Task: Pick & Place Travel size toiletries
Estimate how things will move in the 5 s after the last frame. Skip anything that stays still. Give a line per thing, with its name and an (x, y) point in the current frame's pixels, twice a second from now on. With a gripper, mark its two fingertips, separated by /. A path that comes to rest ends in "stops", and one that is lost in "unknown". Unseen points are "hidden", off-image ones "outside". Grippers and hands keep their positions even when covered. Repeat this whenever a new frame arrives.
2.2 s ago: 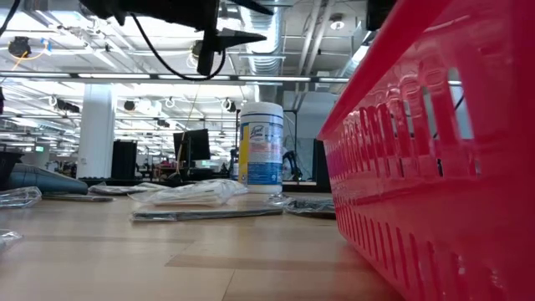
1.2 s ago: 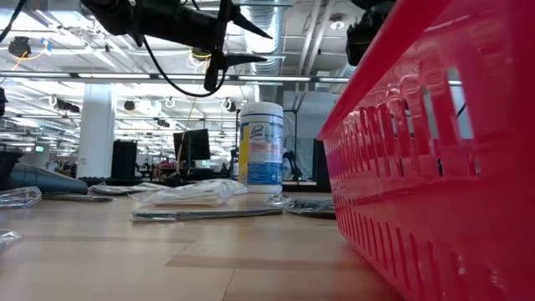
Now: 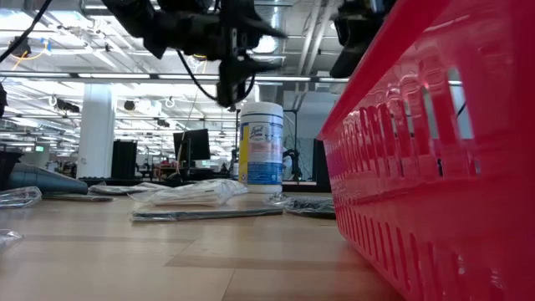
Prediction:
robot's left gripper: (283, 68)/(286, 42) (270, 104)/(277, 95) (293, 133)/(294, 133) (286, 151)/(286, 151) (275, 175)/(275, 175) (261, 190)/(261, 190) (269, 186)/(269, 186) (270, 207)/(270, 207) (287, 204)/(287, 204) (310, 172)/(310, 172) (294, 156)/(294, 156)
robot's right gripper: (331, 85)/(331, 85) (337, 77)/(337, 77) (341, 82)/(341, 82) (338, 85)/(338, 85) (341, 89)/(341, 89) stops

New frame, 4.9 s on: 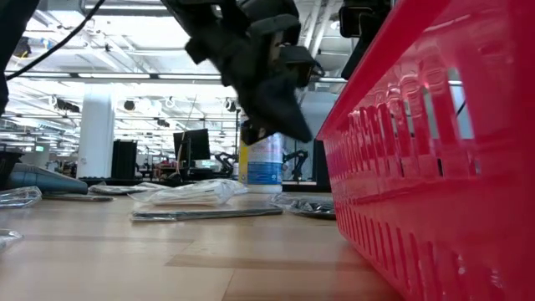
robot's left gripper: (306, 142)/(306, 142) (248, 205)/(248, 205) (253, 205)/(253, 205) (279, 186)/(279, 186) (278, 184)/(278, 184) (265, 199)/(265, 199) (266, 202)/(266, 202) (270, 183)/(270, 183) (209, 161)/(209, 161) (195, 109)/(195, 109) (198, 107)/(198, 107)
robot's right gripper: (342, 89)/(342, 89) (342, 89)/(342, 89) (342, 89)/(342, 89) (342, 89)/(342, 89) (342, 89)/(342, 89) (342, 90)/(342, 90) (341, 90)/(341, 90) (323, 134)/(320, 138) (298, 177)/(292, 176) (304, 199)/(299, 197) (295, 199)/(288, 197)

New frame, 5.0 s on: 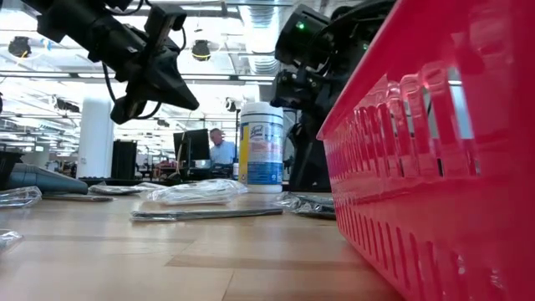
small clear toiletry packet: (303, 201) (301, 202) (302, 192) (308, 152) hidden hidden hidden hidden hidden hidden hidden
robot's left gripper: (198, 107)/(198, 107) (199, 105)/(199, 105) (200, 105)/(200, 105) (202, 102)/(202, 102) (202, 98)/(202, 98) (200, 81)/(200, 81) (190, 67)/(190, 67) (185, 57)/(185, 57) (180, 53)/(180, 53) (176, 48)/(176, 48) (179, 47)/(179, 47)
robot's right gripper: (295, 199)/(288, 197) (301, 219)/(296, 216) (304, 212)/(304, 212) (298, 159)/(299, 161) (338, 96)/(341, 99) (476, 62)/(482, 66) outside outside outside outside outside

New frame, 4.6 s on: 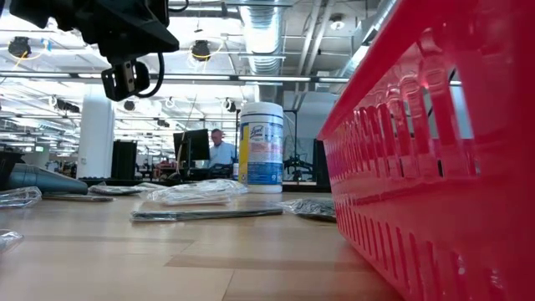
robot's left gripper: (176, 47)/(176, 47) (179, 47)/(179, 47) (177, 43)/(177, 43) (189, 53)/(189, 53) (203, 66)/(203, 66) (215, 78)/(215, 78) stops
robot's right gripper: outside outside (437, 54)/(437, 55) (372, 49)/(372, 49) (376, 79)/(376, 79) (376, 115)/(376, 115) (379, 161)/(379, 161) (367, 163)/(367, 163) (388, 173)/(388, 173) (365, 154)/(365, 154) (358, 158)/(358, 158)

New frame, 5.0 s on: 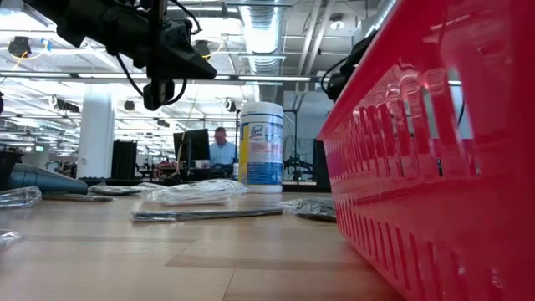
red plastic basket: (435, 152) (435, 152) (435, 152) (435, 152) (435, 152) (435, 152) (435, 151) (420, 148) (410, 149) stops
robot's left gripper: (215, 75)/(215, 75) (216, 75)/(216, 75) (219, 79)/(219, 78) (224, 72)/(224, 72) (289, 84)/(289, 84) (372, 92)/(372, 92) (385, 130)/(385, 130) (387, 141)/(387, 141) (391, 80)/(391, 80) (339, 67)/(340, 67) (286, 67)/(286, 67)
robot's right gripper: (358, 158)/(358, 158) (377, 175)/(377, 175) (380, 179)/(380, 179) (380, 160)/(380, 160) (380, 71)/(380, 71) (397, 24)/(397, 24) (401, 14)/(401, 14) (400, 11)/(400, 11) (396, 29)/(396, 29) (388, 72)/(388, 72) (416, 40)/(416, 40)

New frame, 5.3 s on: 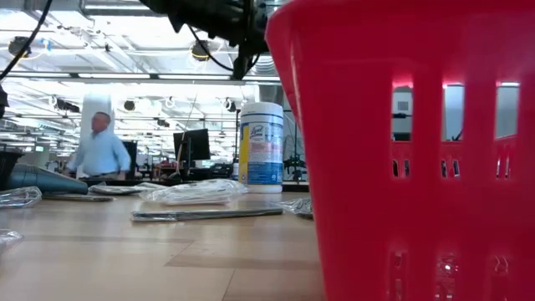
green toiletry package: hidden hidden hidden hidden hidden hidden hidden (498, 168) (473, 171) stops
robot's left gripper: (293, 44)/(293, 44) (309, 13)/(309, 13) outside outside outside outside outside outside outside outside (306, 18)/(306, 18)
robot's right gripper: outside outside outside outside outside outside outside (504, 225)/(504, 225) (466, 179)/(466, 179) (401, 99)/(401, 99) (364, 136)/(364, 136)

